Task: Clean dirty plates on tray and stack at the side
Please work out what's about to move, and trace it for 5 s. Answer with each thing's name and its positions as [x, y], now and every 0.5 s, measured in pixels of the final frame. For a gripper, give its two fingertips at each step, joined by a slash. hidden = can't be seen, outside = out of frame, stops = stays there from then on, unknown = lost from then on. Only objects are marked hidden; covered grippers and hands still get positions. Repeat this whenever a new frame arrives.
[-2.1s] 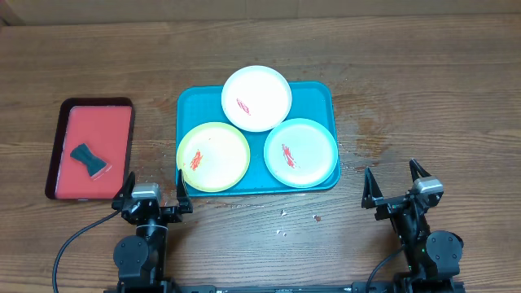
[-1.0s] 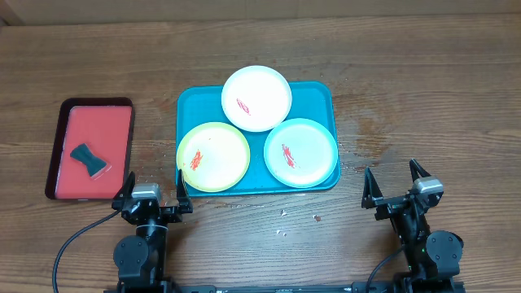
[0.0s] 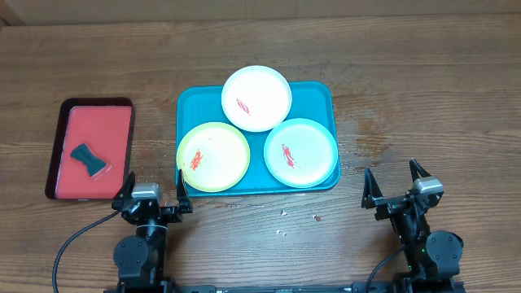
robot's left gripper: [133, 174]/[177, 171] [133, 174]/[177, 171] [121, 163]/[171, 164] [105, 157]/[161, 156] [125, 102]/[173, 102] [55, 128]/[90, 98] [59, 156]/[81, 123] [80, 163]/[101, 137] [85, 153]/[90, 148] [82, 176]/[109, 149] [102, 166]/[103, 165]

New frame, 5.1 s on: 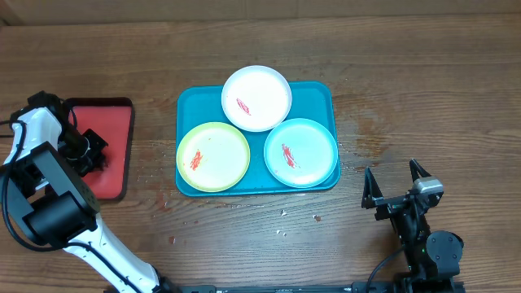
green and pink sponge: [91, 161] [91, 155] [90, 156] hidden [93, 161] [91, 157] [83, 145] [75, 133] [70, 123] [79, 122] [87, 121]
robot's left gripper: [100, 166]/[104, 162] [68, 157]/[94, 131] [76, 157]/[92, 142] [97, 162]/[99, 160] [90, 175]/[112, 153] [82, 167]/[109, 141] [88, 152]/[93, 147] [77, 136]/[78, 136] [71, 124]/[71, 124] [59, 103]/[60, 103] [84, 116]/[84, 115]

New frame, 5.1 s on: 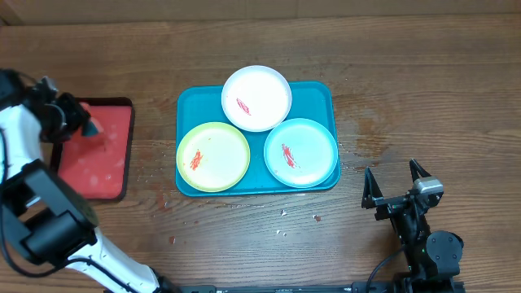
green and pink sponge: [89, 120] [68, 104] [80, 117] [55, 102] [81, 121] [77, 118] [106, 114] [183, 133] [220, 149] stops
robot's left gripper: [82, 111]/[82, 111] [63, 95]/[63, 94] [81, 120]/[81, 120] [58, 96]/[58, 96] [77, 114]/[78, 114] [93, 128]/[93, 128] [79, 96]/[79, 96] [209, 129]/[209, 129] [211, 147]/[230, 143] [171, 97]/[190, 88] [141, 98]/[164, 85]
robot's right gripper: [366, 169]/[410, 160] [365, 169]/[410, 160] [366, 169]/[410, 160] [366, 169]/[410, 160] [366, 169]/[410, 160] [366, 169]/[410, 160] [365, 169]/[410, 160] [366, 169]/[410, 160] [366, 169]/[410, 160] [365, 169]/[410, 160] [389, 163]/[447, 150]

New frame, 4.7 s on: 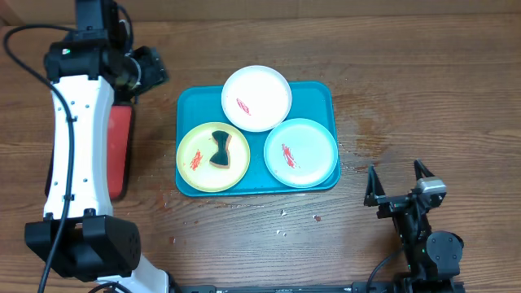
robot's left gripper: [140, 87]/[164, 74] [141, 98]/[165, 85] [140, 102]/[167, 87] [137, 108]/[171, 90] [137, 108]/[171, 90] [136, 109]/[171, 90] [140, 108]/[176, 89] [162, 108]/[193, 96] [187, 121]/[205, 115] [205, 135]/[219, 132] [216, 145]/[226, 143]
robot's right gripper: [370, 167]/[415, 160] [385, 168]/[446, 148] [337, 74]/[375, 47] [271, 86]/[305, 90] [243, 128]/[262, 125] [248, 144]/[264, 141] [251, 152]/[263, 150] [246, 158]/[260, 155] [253, 156]/[255, 156] stops

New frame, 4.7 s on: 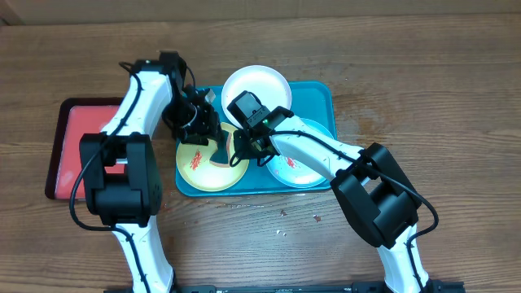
green and pink sponge: [221, 150] [218, 152] [216, 154] [189, 158] [193, 153] [183, 157] [141, 129] [73, 143] stops
yellow plate: [213, 157] [213, 157] [212, 156] [211, 156] [210, 155] [211, 157] [206, 146] [192, 102] [210, 80] [200, 69] [197, 90]
robot's left gripper: [209, 143]/[223, 140] [216, 146]/[225, 144] [207, 151]/[207, 151] [174, 152]/[174, 152] [206, 147]/[206, 147] [171, 153]/[171, 153] [132, 112]/[132, 112] [63, 138]/[63, 138] stops
robot's right gripper: [254, 155]/[254, 155] [254, 155]/[254, 155] [254, 155]/[254, 155] [252, 155]/[252, 155] [254, 154]/[254, 154] [253, 155]/[253, 155] [244, 137]/[245, 137] [227, 91]/[227, 90] [226, 64]/[226, 64] [220, 91]/[220, 91] [231, 92]/[231, 92]

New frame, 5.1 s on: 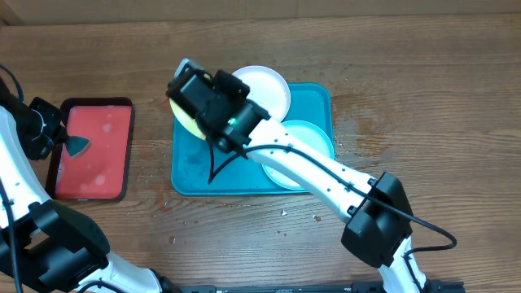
green and pink sponge: [73, 143] [73, 143] [73, 143] [73, 143] [80, 138] [89, 133] [107, 123] [133, 111] [185, 115] [213, 129] [206, 133]
yellow plate: [201, 106] [311, 77] [363, 78] [373, 94] stops
white plate: [255, 98] [255, 98] [255, 98] [255, 98] [255, 98] [255, 98] [240, 114] [217, 138] [211, 137] stops
robot's left gripper: [64, 137]/[64, 137] [64, 137]/[64, 136] [64, 137]/[64, 136] [64, 137]/[64, 136] [72, 131]/[72, 131] [82, 125]/[82, 125] [88, 122]/[88, 122] [131, 101]/[131, 101] [186, 110]/[187, 110] [219, 118]/[220, 118] [187, 134]/[187, 134]
robot's right gripper: [231, 87]/[231, 87] [361, 69]/[361, 69] [411, 95]/[411, 95] [397, 88]/[416, 98] [297, 59]/[329, 55] [279, 92]/[298, 85] [287, 95]/[287, 95] [253, 130]/[254, 130] stops

